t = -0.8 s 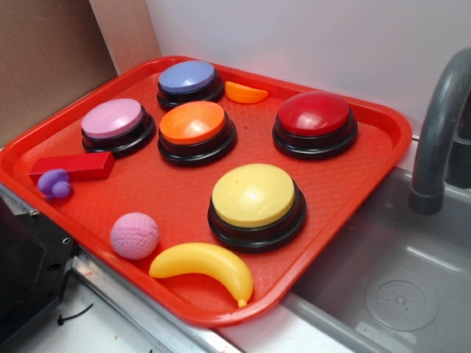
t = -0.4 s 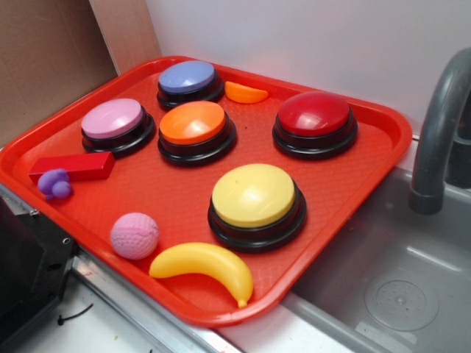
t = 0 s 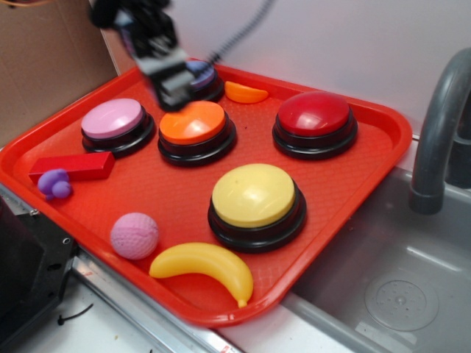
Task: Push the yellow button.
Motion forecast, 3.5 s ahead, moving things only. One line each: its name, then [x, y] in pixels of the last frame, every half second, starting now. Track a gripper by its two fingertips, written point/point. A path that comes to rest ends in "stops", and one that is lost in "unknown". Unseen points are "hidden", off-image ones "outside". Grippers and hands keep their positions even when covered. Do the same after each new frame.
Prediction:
robot's right gripper: [150, 60]/[175, 94] [220, 141]/[229, 190] [240, 171]/[252, 219] [231, 171]/[246, 219] [216, 131]/[235, 175] [218, 118]/[237, 161] [215, 106]/[235, 149] [211, 97]/[232, 139]

